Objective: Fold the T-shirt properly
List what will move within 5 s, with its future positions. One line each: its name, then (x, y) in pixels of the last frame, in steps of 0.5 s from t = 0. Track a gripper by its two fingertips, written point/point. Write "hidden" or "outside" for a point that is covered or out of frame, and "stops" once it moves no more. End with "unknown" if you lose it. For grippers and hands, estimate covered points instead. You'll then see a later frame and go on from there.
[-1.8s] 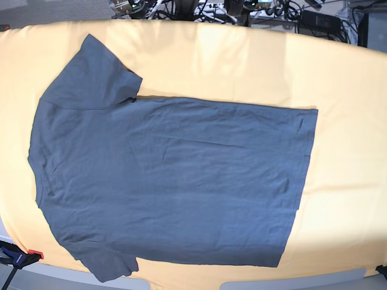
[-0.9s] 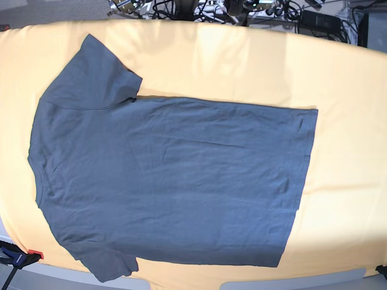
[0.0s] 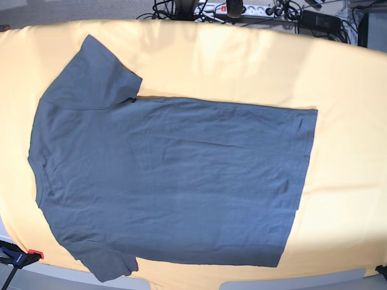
blue T-shirt: (162, 173) (162, 173) (162, 173) (162, 173) (161, 174) (161, 174) (161, 175) (161, 176) (161, 168) (162, 152) (162, 135)
robot's left gripper: outside (288, 8)/(288, 7) (304, 73)/(304, 72) (316, 110)/(308, 88) (297, 129)/(293, 114) (296, 126)/(296, 124) (297, 126)/(296, 124) (298, 127)/(298, 125) (303, 126)/(303, 124) (305, 97)/(305, 95) (308, 57)/(308, 55)
robot's right gripper: outside (89, 4)/(88, 5) (110, 66)/(109, 67) (112, 77)/(111, 78) (111, 76)/(110, 76) (89, 70)/(70, 86) (75, 79)/(59, 93) (63, 93)/(62, 94) (50, 88)/(49, 89) (38, 58)/(37, 59) (32, 44)/(31, 46)

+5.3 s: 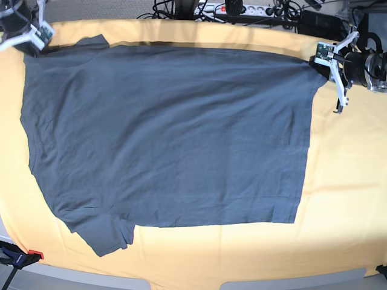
blue T-shirt: (162, 138) (161, 159) (161, 163) stops
robot's left gripper: (312, 62)/(312, 60) (301, 127)/(301, 125) (301, 154)/(300, 152) (290, 145)/(290, 143) (306, 177)/(300, 149) (307, 130)/(308, 102) (306, 120)/(309, 93) (308, 128)/(309, 101) (309, 129)/(310, 101) (315, 125)/(317, 98) (299, 126)/(299, 100)
robot's right gripper: (38, 56)/(37, 57) (33, 117)/(32, 118) (49, 138)/(48, 139) (50, 158)/(48, 159) (59, 147)/(42, 163) (68, 91)/(56, 111) (42, 96)/(29, 113) (37, 105)/(25, 119) (30, 120)/(28, 121) stops

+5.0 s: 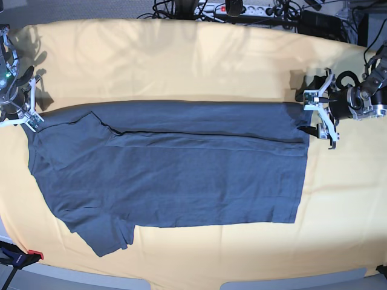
blue T-shirt: (162, 166) (162, 166) (162, 164) (162, 162) (162, 155) (161, 142) (161, 133) (161, 127) (161, 122) stops
robot's left gripper: (299, 126)/(299, 100) (296, 128)/(296, 102) (297, 124)/(297, 122) (300, 123)/(300, 121) (316, 116)/(317, 115) (325, 100)/(325, 99) (323, 85)/(323, 83) (328, 116)/(331, 90) (352, 175)/(338, 163) (306, 174)/(293, 168) (282, 167)/(282, 167)
robot's right gripper: (29, 120)/(28, 122) (28, 123)/(27, 125) (28, 123)/(27, 125) (24, 118)/(23, 119) (19, 104)/(18, 106) (6, 97)/(5, 99) (4, 90)/(3, 92) (7, 95)/outside (10, 139)/outside (21, 135)/(3, 155) (42, 142)/(22, 160)

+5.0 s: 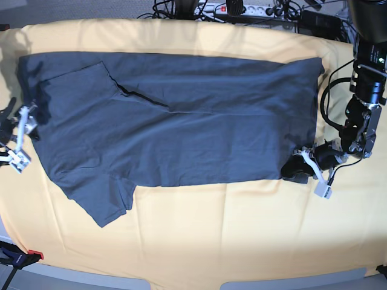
blue T-shirt: (161, 122) (161, 122) (161, 122) (161, 122) (162, 129) (166, 147) (166, 152) (165, 147) (167, 146) (164, 141) (161, 133)
robot's left gripper: (282, 167)/(282, 167) (282, 168)/(282, 168) (283, 167)/(282, 167) (282, 168)/(282, 167) (285, 176)/(285, 176) (287, 210)/(287, 209) (282, 211)/(281, 211) (275, 202)/(275, 202) (290, 211)/(290, 211) (293, 187)/(293, 187) (280, 166)/(279, 165)
robot's right gripper: (37, 141)/(17, 160) (63, 175)/(44, 176) (64, 192)/(45, 186) (87, 187)/(76, 186) (64, 202)/(63, 202) (58, 221)/(57, 221) (60, 215)/(59, 215) (45, 202)/(44, 202) (46, 198)/(44, 198) (48, 200)/(47, 201) (48, 185)/(47, 185)

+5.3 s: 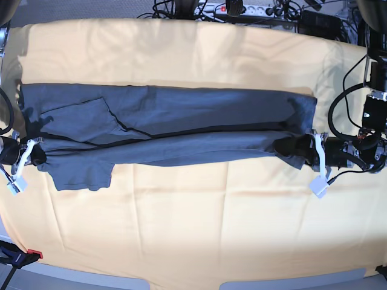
robot's left gripper: (277, 149)/(277, 148) (290, 139)/(290, 139) (293, 133)/(285, 120) (291, 129)/(282, 117) (290, 125)/(281, 114) (290, 126)/(281, 114) (304, 146)/(294, 135) (315, 157)/(305, 148) (330, 159)/(320, 150) (378, 187)/(366, 181) (377, 184)/(365, 178)
robot's right gripper: (47, 165)/(46, 165) (45, 165)/(44, 165) (59, 186)/(44, 191) (73, 176)/(54, 176) (91, 175)/(90, 175) (87, 173)/(86, 174) (84, 121)/(82, 123) (71, 96)/(69, 97) (85, 122)/(73, 137) (98, 115)/(86, 128) (79, 120)/(64, 131)

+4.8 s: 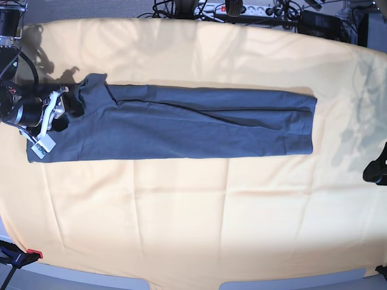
robot's left gripper: (378, 183)/(366, 178) (377, 183)/(365, 178) (377, 184)/(365, 178) (375, 178)/(364, 173) (375, 177)/(363, 171) (374, 177)/(363, 171) (377, 172)/(365, 168) (368, 153)/(354, 151) (324, 124)/(312, 124) (298, 128)/(287, 128) (292, 127)/(290, 127)
robot's right gripper: (84, 115)/(69, 127) (79, 114)/(64, 124) (76, 114)/(75, 115) (76, 131)/(75, 132) (55, 148)/(54, 148) (62, 145)/(41, 149) (58, 149)/(58, 149) (67, 126)/(66, 126) stops

